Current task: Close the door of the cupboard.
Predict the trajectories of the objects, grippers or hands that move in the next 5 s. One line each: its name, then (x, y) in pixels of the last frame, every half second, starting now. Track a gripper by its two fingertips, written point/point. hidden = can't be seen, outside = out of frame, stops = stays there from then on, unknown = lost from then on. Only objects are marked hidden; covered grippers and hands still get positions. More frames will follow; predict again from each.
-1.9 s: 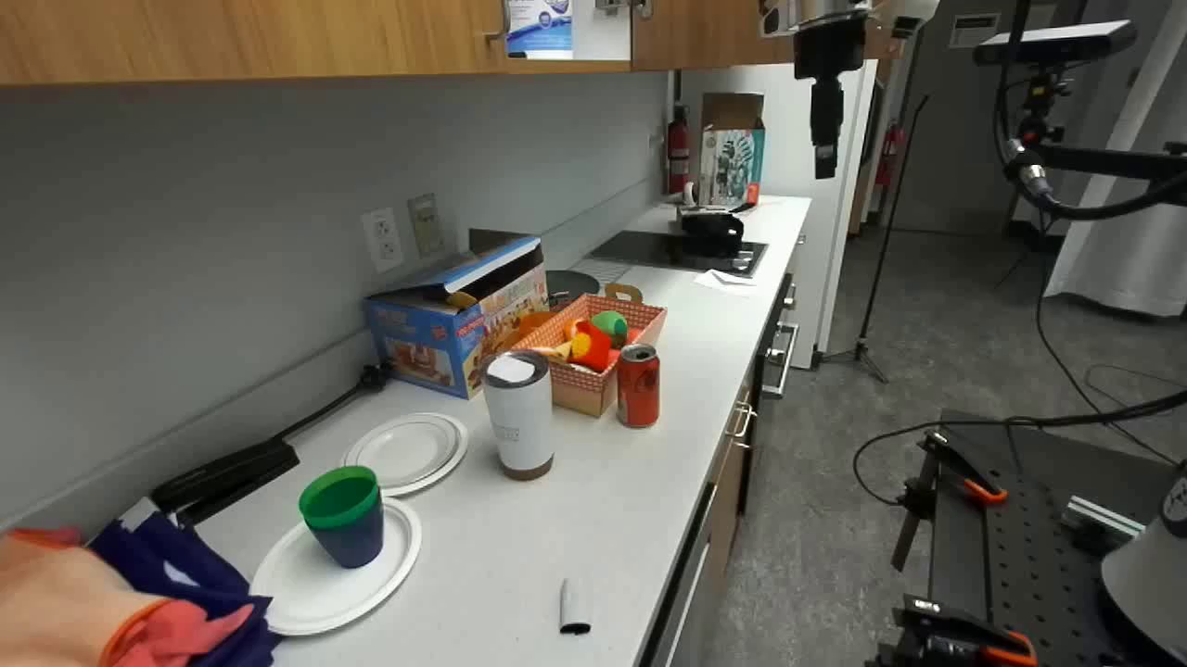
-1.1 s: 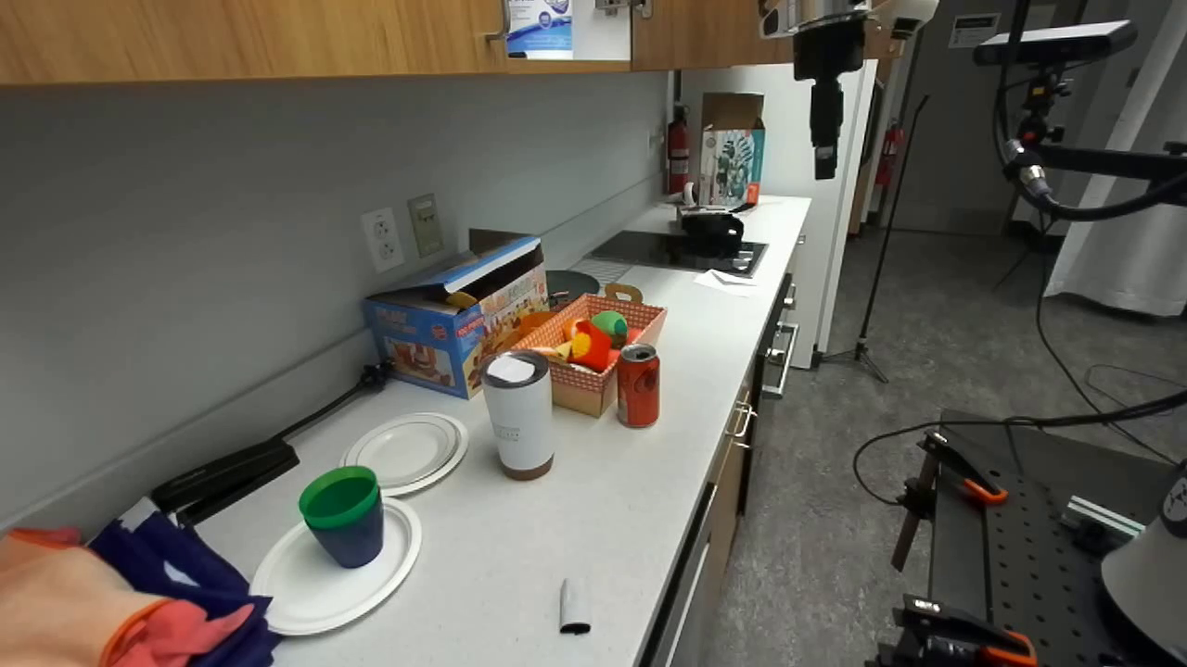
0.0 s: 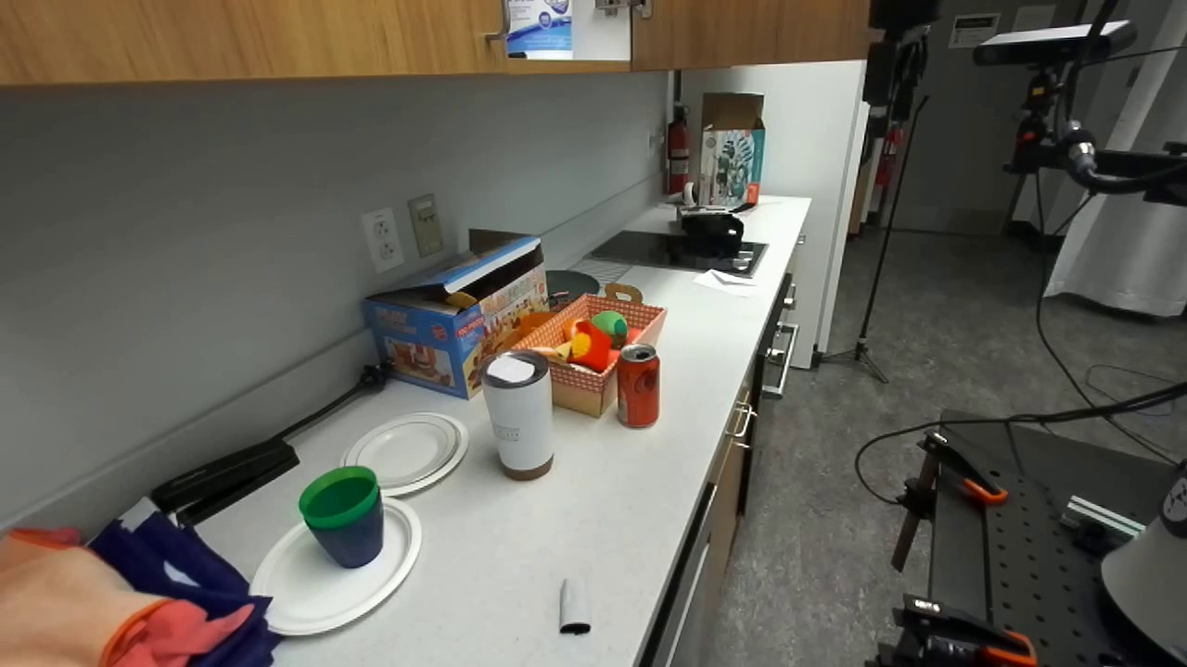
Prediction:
wooden cupboard door: (766, 31) (766, 31) (766, 31) (766, 31) (766, 31) (766, 31) (765, 31) (763, 31) (758, 31) (748, 31) (736, 31)
robot gripper: (874, 135)/(898, 124) (881, 94)/(928, 73) (879, 82)/(933, 59) (883, 63)/(942, 44) outside outside outside outside outside outside outside

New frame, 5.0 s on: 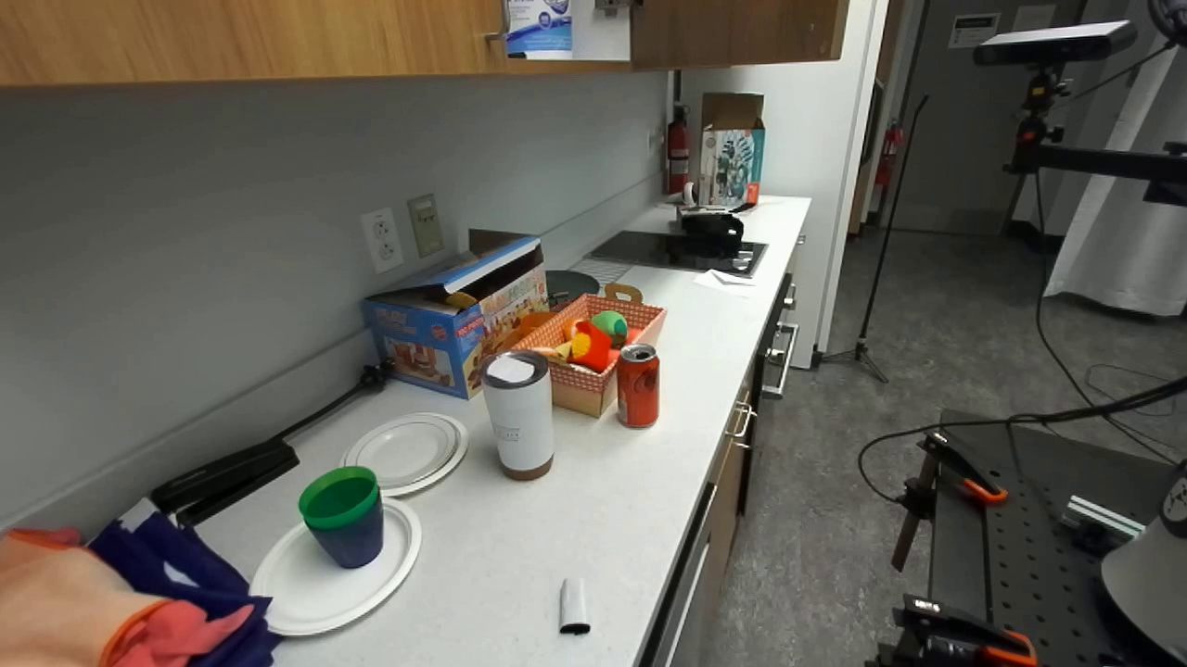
wooden cupboard door: (736, 31) (726, 31) (714, 31) (700, 31) (682, 33) (658, 33) (649, 33) (644, 33) (614, 34) (583, 35) (577, 35)

